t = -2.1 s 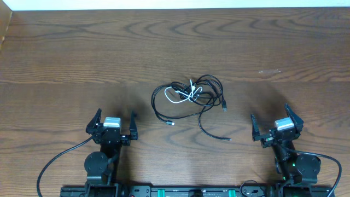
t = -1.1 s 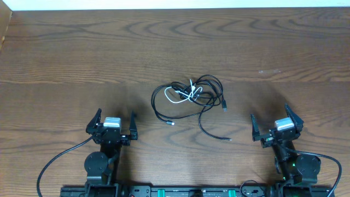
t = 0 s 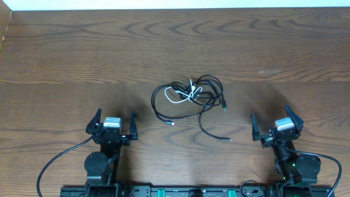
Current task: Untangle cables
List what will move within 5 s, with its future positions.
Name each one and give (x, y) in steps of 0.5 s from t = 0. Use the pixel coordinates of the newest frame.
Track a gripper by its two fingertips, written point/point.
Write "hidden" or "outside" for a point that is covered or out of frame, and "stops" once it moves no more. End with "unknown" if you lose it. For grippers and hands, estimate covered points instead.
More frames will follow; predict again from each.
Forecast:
robot's left gripper: (104, 110)/(134, 114) (102, 111)/(132, 114) (102, 111)/(132, 114) (103, 113)/(133, 116) (104, 108)/(134, 113) (114, 97)/(142, 103) (116, 98)/(143, 105) (134, 94)/(159, 104) (155, 88)/(175, 106) (165, 76)/(182, 97) (166, 78)/(180, 99)

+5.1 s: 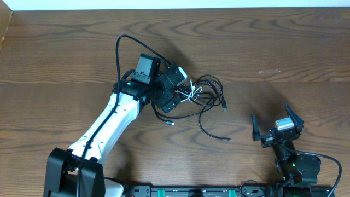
white cable: (185, 93) (185, 93) (185, 93) (185, 93) (185, 93) (185, 93) (185, 93) (184, 93) (184, 94) (181, 92) (185, 82)
robot's left gripper: (166, 77)/(180, 99) (166, 77)/(181, 99) (161, 70)/(179, 92) (143, 68)/(167, 83) (143, 68)/(167, 83) (131, 68)/(157, 77) (115, 69)/(143, 73) (115, 70)/(143, 74) (115, 70)/(143, 74) (129, 71)/(155, 77) (144, 72)/(167, 80)
robot's right gripper: (252, 115)/(282, 106) (252, 115)/(282, 105) (253, 112)/(284, 103) (253, 98)/(284, 88) (242, 79)/(264, 71) (222, 75)/(239, 71) (190, 89)/(206, 81) (183, 96)/(195, 88) (189, 92)/(189, 92) (189, 87)/(189, 87) (193, 75)/(193, 75)

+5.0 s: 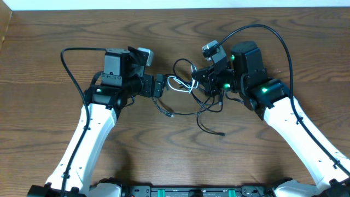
white cable: (185, 82) (186, 81) (181, 87) (175, 88) (164, 84) (150, 83) (159, 75) (175, 74) (180, 75) (172, 73) (169, 69)
black cable with blue USB plug: (185, 93) (186, 92) (180, 97) (174, 98) (165, 94) (155, 91) (163, 84) (176, 84) (178, 84) (170, 82) (166, 81)
black cable with small plugs: (202, 96) (203, 96) (199, 100) (195, 99) (185, 95) (173, 92) (179, 88) (193, 90) (196, 90) (188, 82) (183, 76)
robot's left gripper: (144, 72)/(167, 80) (161, 73)/(180, 85) (166, 63)/(187, 77) (157, 59)/(179, 71) (124, 59)/(143, 63) (140, 56)/(142, 56) (151, 46)/(152, 46) (164, 42)/(165, 43) (190, 52)/(191, 52) (174, 42)/(175, 42) (152, 38)/(154, 38)
robot's right gripper: (193, 75)/(193, 75) (194, 74)/(194, 74) (188, 79)/(188, 79) (185, 83)/(185, 83) (194, 78)/(194, 78) (203, 78)/(203, 78) (197, 83)/(197, 83) (185, 89)/(185, 89) (192, 77)/(192, 77) (214, 75)/(214, 75) (215, 72)/(215, 72)

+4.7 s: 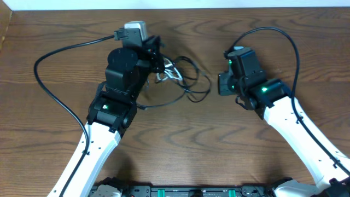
white cable: (169, 72) (169, 68) (174, 71) (192, 67) (192, 66) (182, 75) (181, 79) (187, 79) (187, 80) (179, 81) (172, 82)
black cable with blue USB plug: (167, 81) (166, 81) (170, 84) (186, 80) (185, 80) (179, 85) (179, 89) (180, 89) (175, 87) (164, 84) (153, 80)
black cable with small plugs: (184, 79) (182, 75) (184, 73) (196, 66) (192, 69) (188, 79) (189, 87) (192, 92) stops
robot's left gripper: (157, 38)/(158, 38) (146, 38)/(148, 38) (155, 42)/(156, 41) (184, 39)/(185, 39) (180, 36)/(181, 35) (166, 43)/(167, 42) (173, 37)/(175, 37) (173, 34)/(174, 33) (149, 28)/(151, 27) (96, 17)/(98, 16) (70, 23)/(72, 22)
robot's right gripper: (226, 77)/(226, 77) (198, 73)/(198, 73) (179, 77)/(179, 77) (187, 77)/(187, 77) (198, 77)/(198, 77) (184, 71)/(184, 71) (185, 75)/(185, 75) (195, 79)/(195, 79) (209, 74)/(209, 74) (210, 74)/(210, 74) (205, 78)/(209, 76)

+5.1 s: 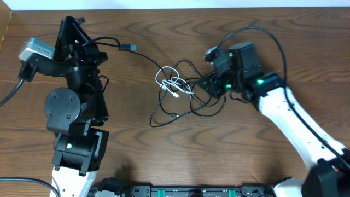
white cable: (172, 82) (172, 82) (170, 88) (162, 102) (159, 115) (159, 113) (160, 110) (161, 108) (162, 107) (163, 107) (189, 85)
black cable with blue USB plug: (153, 80) (154, 80) (154, 82) (153, 91) (151, 97) (152, 97) (153, 97) (154, 97) (156, 97) (158, 97) (172, 83)
black cable with small plugs: (192, 94) (192, 94) (191, 97) (186, 107) (181, 117) (181, 117) (182, 117) (182, 117) (183, 117) (183, 117) (202, 102)
robot's left gripper: (70, 23)/(72, 22) (77, 24)/(78, 23) (81, 24)/(83, 23) (88, 22)/(89, 21) (88, 22)/(89, 21) (88, 22)/(89, 21) (92, 22)/(93, 21) (96, 22)/(97, 21) (98, 23)/(99, 22) (112, 23)/(113, 23) (116, 31)/(117, 31)
robot's right gripper: (199, 82)/(206, 78) (178, 88)/(188, 79) (171, 95)/(180, 84) (167, 104)/(173, 91) (169, 103)/(173, 91) (186, 82)/(196, 75) (189, 81)/(198, 74) (174, 102)/(179, 91) (176, 100)/(183, 89) (176, 95)/(176, 95) (211, 71)/(211, 71)

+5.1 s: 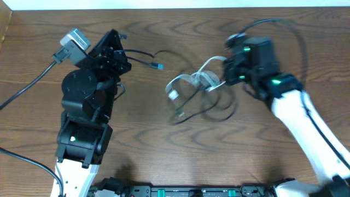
white cable: (197, 78) (257, 63) (275, 70) (290, 84) (295, 90) stops
black cable with blue USB plug: (176, 79) (193, 65) (187, 76) (184, 89) (180, 95) (176, 96) (173, 98) (174, 100) (180, 101) (189, 103) (196, 102)
black cable with small plugs: (208, 97) (257, 73) (268, 77) (273, 82) (274, 84) stops
robot's left gripper: (115, 35)/(116, 35) (99, 50)/(100, 49) (50, 80)/(51, 78) (13, 105)/(14, 103) (11, 106)/(11, 104) (2, 112)/(2, 110) outside/(2, 112) (35, 118)/(50, 96) (68, 128)/(83, 107) (92, 128)/(105, 107) (115, 118)/(122, 97)
robot's right gripper: (227, 62)/(227, 62) (289, 56)/(289, 56) (318, 59)/(318, 59) outside (346, 74)/(346, 74) (347, 76)/(347, 76) (344, 77)/(344, 77) stops

